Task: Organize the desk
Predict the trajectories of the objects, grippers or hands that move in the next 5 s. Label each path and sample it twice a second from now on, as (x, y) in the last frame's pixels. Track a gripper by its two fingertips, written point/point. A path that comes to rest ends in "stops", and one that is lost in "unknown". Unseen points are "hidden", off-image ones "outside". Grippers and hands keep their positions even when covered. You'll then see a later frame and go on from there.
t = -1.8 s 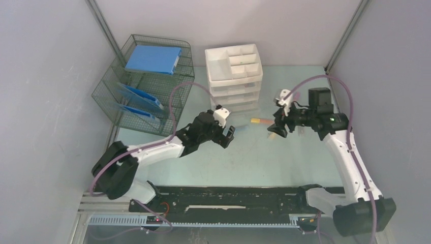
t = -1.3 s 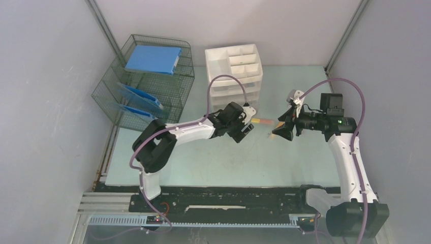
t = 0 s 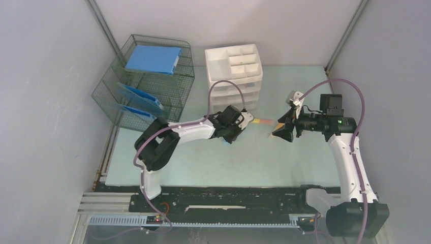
blue highlighter: (232, 135) hidden hidden hidden (230, 110) stops
robot's left gripper: (234, 137)/(235, 139) (233, 114)/(234, 117) (225, 104)/(226, 106) (222, 100)/(226, 110) (219, 97)/(227, 106) (197, 114)/(214, 122) (187, 127)/(203, 132) (184, 130)/(200, 134) stops
robot's right gripper: (273, 133)/(278, 121) (273, 133)/(278, 121) (273, 133)/(278, 121) (273, 133)/(278, 121) (273, 133)/(278, 121) (272, 137)/(276, 124) (268, 140)/(268, 125) (265, 129)/(266, 118) (265, 128)/(266, 119) (265, 125)/(266, 122) (262, 126)/(262, 126)

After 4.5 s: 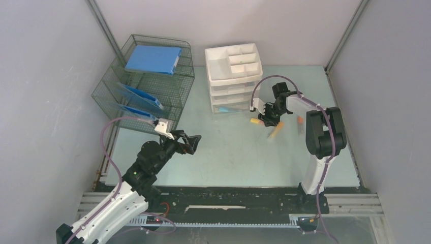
pink highlighter with yellow cap: (261, 123) (261, 123) (261, 123) (261, 123) (261, 124) (258, 126) (251, 128) (248, 124) (244, 120) (240, 115) (240, 115)
robot's left gripper: (184, 131)/(200, 135) (183, 131)/(199, 135) (183, 131)/(199, 135) (184, 133)/(200, 136) (184, 134)/(199, 137) (183, 133)/(199, 137) (183, 133)/(199, 137) (184, 134)/(199, 137) (184, 135)/(199, 138) (190, 136)/(203, 140) (203, 140)/(213, 144)
robot's right gripper: (265, 126)/(266, 122) (262, 126)/(262, 126) (263, 125)/(264, 121) (262, 127)/(263, 118) (263, 126)/(263, 123) (260, 131)/(260, 127) (253, 130)/(253, 127) (243, 109)/(243, 105) (241, 109)/(241, 99) (242, 116)/(244, 104) (266, 129)/(271, 116)

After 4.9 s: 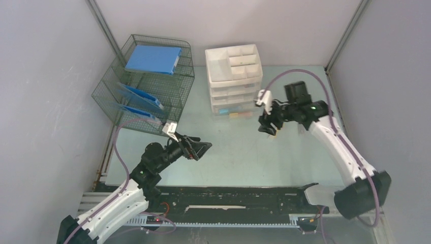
robot's left gripper: (200, 139)/(211, 143) (220, 138)/(232, 143) (251, 131)/(267, 138) (264, 131)/(280, 139) (269, 131)/(281, 138) (271, 131)/(278, 135) (271, 132)/(275, 134) (261, 139)/(264, 141) (249, 141)/(251, 143) (241, 128)/(244, 130) (225, 108)/(227, 110)
robot's right gripper: (259, 130)/(263, 117) (278, 127)/(287, 116) (288, 122)/(301, 115) (296, 113)/(313, 110) stops

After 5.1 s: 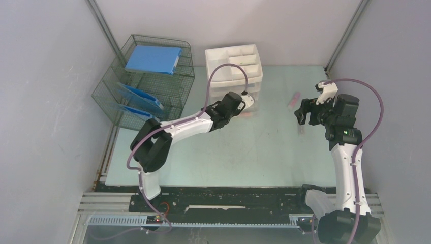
pale highlighter with orange cap: (301, 126) (301, 126) (301, 126) (301, 126) (301, 126) (301, 126) (301, 126) (301, 125) (299, 123) (290, 117) (278, 114)
robot's left gripper: (224, 106)/(227, 109) (221, 102)/(228, 111) (212, 104)/(228, 115) (187, 106)/(206, 112) (178, 119)/(196, 126) (177, 120)/(195, 127) (177, 120)/(195, 126) (177, 120)/(195, 126) (177, 120)/(195, 127) (184, 121)/(200, 130) (210, 126)/(222, 133)
robot's right gripper: (296, 112)/(312, 109) (296, 112)/(312, 109) (293, 114)/(308, 109) (289, 119)/(304, 113) (293, 123)/(307, 120) (295, 127)/(309, 127) (297, 122)/(308, 122) (299, 124)/(303, 123) (297, 124)/(301, 124) (288, 111)/(292, 111) (274, 110)/(276, 110)

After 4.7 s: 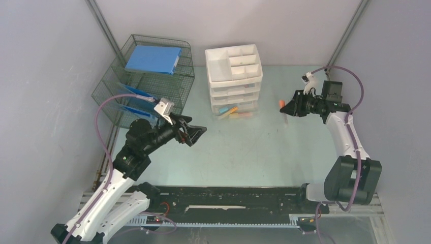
pale highlighter with orange cap: (284, 113) (272, 115) (266, 116) (263, 117) (261, 118) (257, 119) hidden hidden hidden hidden (230, 113)
robot's left gripper: (193, 119)/(206, 127) (223, 125)/(235, 129) (250, 122)/(263, 123) (263, 122)/(271, 122) (266, 122)/(268, 122) (257, 125)/(259, 126) (239, 124)/(241, 125) (228, 122)/(230, 123) (223, 113)/(225, 114) (223, 107)/(224, 109) (219, 104)/(223, 108)
robot's right gripper: (281, 110)/(284, 110) (269, 111)/(270, 111) (262, 113)/(263, 113) (262, 113)/(263, 113) (262, 112)/(263, 112) (260, 116)/(262, 114) (261, 120)/(263, 115) (265, 118)/(267, 114) stops

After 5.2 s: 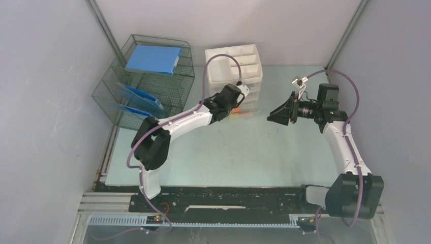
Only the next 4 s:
robot's left gripper: (219, 100)/(224, 105) (211, 99)/(224, 107) (195, 98)/(214, 106) (183, 102)/(201, 107) (182, 103)/(198, 108) (179, 102)/(196, 107) (177, 102)/(194, 106) stops
robot's right gripper: (268, 117)/(270, 113) (270, 116)/(273, 112) (273, 115)/(276, 111) (274, 115)/(279, 111) (279, 115)/(286, 112) (288, 100)/(297, 100) (291, 98)/(302, 99) stops

